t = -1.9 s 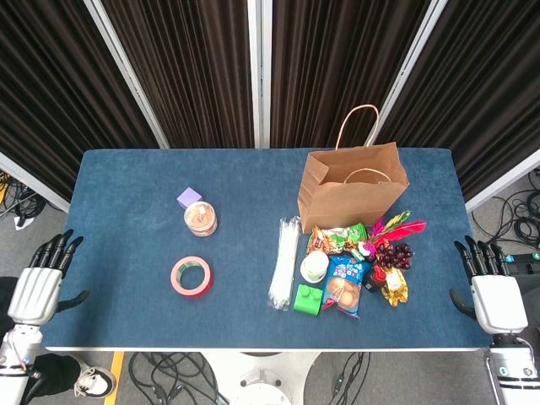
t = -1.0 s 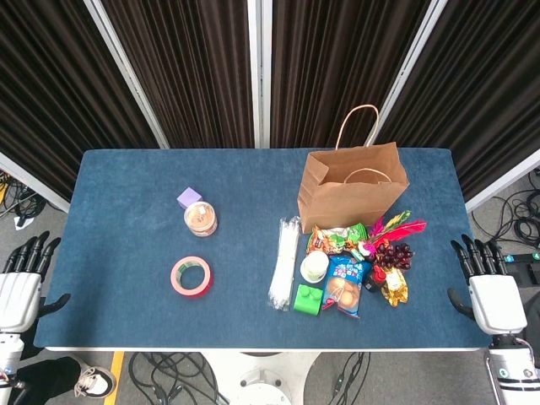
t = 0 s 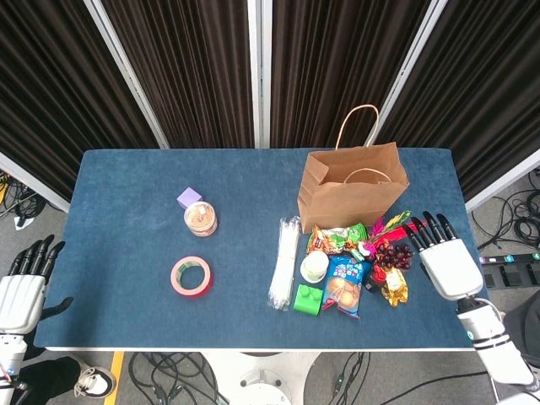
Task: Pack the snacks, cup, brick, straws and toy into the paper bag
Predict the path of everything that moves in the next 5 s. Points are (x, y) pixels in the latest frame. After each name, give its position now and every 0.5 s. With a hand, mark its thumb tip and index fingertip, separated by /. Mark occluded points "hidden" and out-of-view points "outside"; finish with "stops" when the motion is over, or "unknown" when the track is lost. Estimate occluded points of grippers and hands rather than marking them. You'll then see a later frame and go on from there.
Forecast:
colorful feather shuttlecock toy: (386, 235) (386, 235) (386, 235) (386, 236) (387, 238) (389, 244) (392, 240) (397, 232) (402, 220) (418, 200) (429, 167)
left robot hand: (72, 299)/(64, 242) (73, 299)/(67, 244) (72, 301)/(66, 245) (72, 303)/(66, 247) (73, 303)/(67, 248) (74, 304)/(69, 249) (78, 304)/(74, 250) (82, 303)/(79, 249) (85, 303)/(83, 248) stops
right robot hand: (421, 264)/(403, 225) (399, 257)/(389, 224) (388, 256)/(381, 225) (382, 255)/(377, 225) (379, 252)/(375, 225) (382, 247)/(378, 226) (389, 243)/(385, 224) (402, 232)/(395, 212) (417, 222)/(409, 197) (439, 198)/(432, 171) (450, 152)/(447, 129)

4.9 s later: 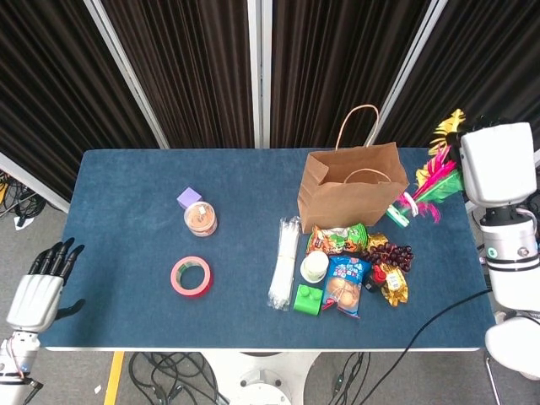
colorful feather shuttlecock toy: (430, 176) (424, 132) (408, 137) (383, 157) (364, 176) (359, 181) stops
left robot hand: (84, 300)/(84, 246) (79, 299)/(78, 245) (76, 297)/(72, 243) (74, 295)/(70, 241) (75, 294)/(68, 240) (79, 295)/(74, 240) (82, 298)/(79, 243) (81, 300)/(79, 246) stops
right robot hand: (451, 159)/(448, 138) (445, 120)/(444, 96) (418, 128)/(416, 107) (399, 129)/(395, 100) (396, 127)/(390, 88) (418, 154)/(416, 104) (421, 232)/(422, 185) (405, 266)/(404, 221) (386, 266)/(382, 229) (383, 263)/(380, 236) (388, 259)/(387, 236)

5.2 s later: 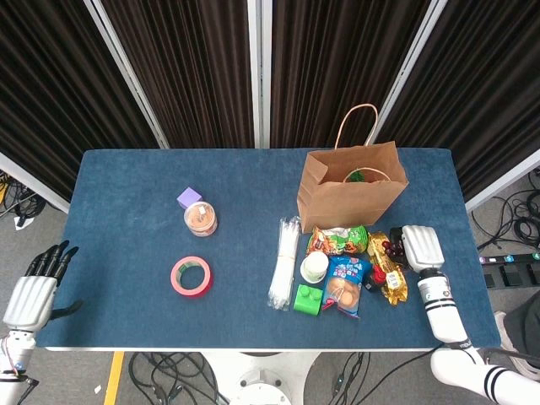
bunch of dark red grapes: (401, 249) (401, 242) (399, 213) (396, 154) (376, 132) (359, 144) hidden hidden hidden hidden hidden
left robot hand: (82, 302)/(78, 247) (84, 301)/(80, 246) (84, 299)/(81, 244) (82, 298)/(79, 243) (73, 297)/(68, 243) (71, 300)/(67, 245) (71, 299)/(67, 245) (75, 298)/(73, 244) (80, 298)/(78, 244) stops
right robot hand: (391, 257)/(390, 235) (394, 252)/(391, 225) (393, 223)/(390, 195) (391, 163)/(389, 135) (374, 139)/(371, 117) (355, 153)/(353, 135) (348, 159)/(353, 121) (365, 153)/(375, 115) (416, 211)/(419, 180) (420, 265)/(418, 236) (372, 283)/(365, 254)

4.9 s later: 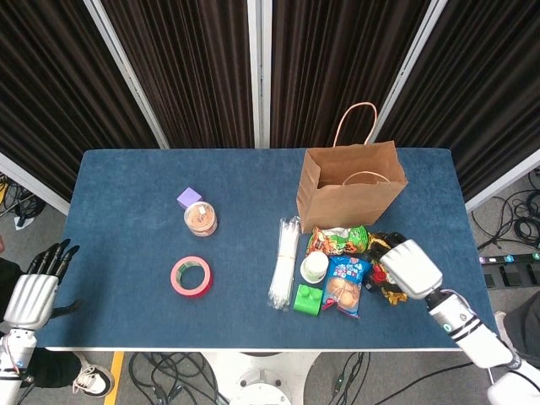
blue snack bag: (345, 285) (345, 285) (345, 285) (345, 284) (344, 282) (346, 281) (344, 279) (340, 269) (343, 206) (363, 141) (381, 133)
left robot hand: (81, 301)/(78, 246) (77, 301)/(74, 247) (73, 300)/(68, 246) (72, 299)/(67, 246) (70, 298)/(65, 246) (69, 297)/(62, 245) (71, 296)/(63, 244) (73, 294)/(65, 241) stops
right robot hand: (377, 280)/(370, 248) (354, 293)/(345, 276) (343, 297)/(334, 287) (341, 295)/(332, 284) (339, 293)/(329, 281) (339, 291)/(329, 278) (341, 289)/(331, 276) (343, 285)/(331, 270) (349, 232)/(336, 209) (368, 166)/(360, 141) (375, 151)/(377, 123)

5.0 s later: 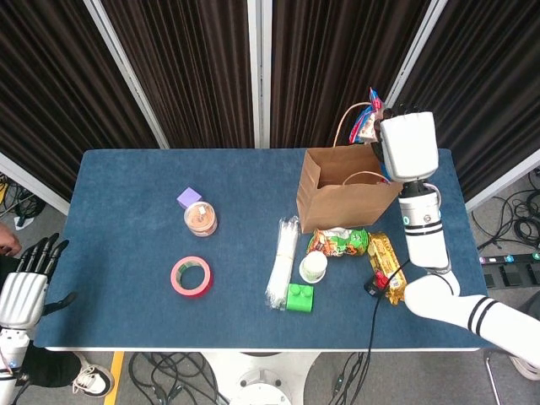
blue snack bag: (381, 133) (359, 135) (349, 163) (351, 180) (352, 186) stops
right robot hand: (375, 151)/(377, 123) (355, 148)/(356, 122) (352, 156)/(352, 128) (360, 142)/(368, 110) (393, 178)/(400, 155) (381, 233)/(376, 208) (366, 265)/(353, 235) (354, 259)/(339, 232) (347, 257)/(333, 232) (344, 255)/(332, 232) (343, 252)/(334, 232)

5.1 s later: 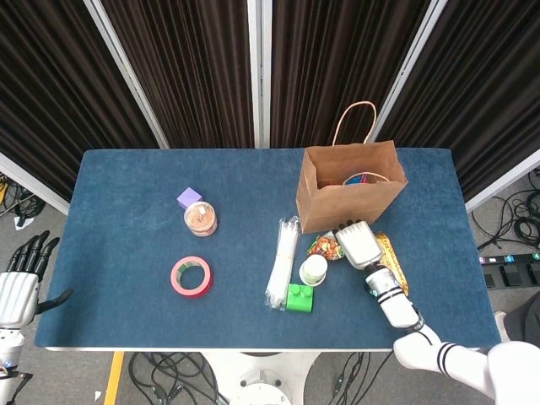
green and orange snack bag: (338, 245) (334, 234) (325, 205) (338, 144) (350, 128) (348, 159) (354, 162) (355, 170) (365, 168) stops
left robot hand: (72, 290)/(59, 239) (75, 288)/(62, 236) (76, 288)/(63, 237) (74, 287)/(63, 236) (77, 285)/(65, 233) (73, 288)/(61, 235) (75, 288)/(63, 235) (77, 287)/(65, 235) (78, 287)/(67, 233) (81, 285)/(71, 232) (84, 288)/(74, 235)
right robot hand: (343, 251)/(334, 232) (343, 243)/(335, 222) (345, 223)/(333, 193) (359, 163)/(351, 131) (364, 141)/(359, 110) (359, 157)/(355, 122) (367, 160)/(363, 120) (372, 158)/(368, 114) (376, 153)/(376, 111) (367, 161)/(370, 94) (381, 185)/(376, 118)

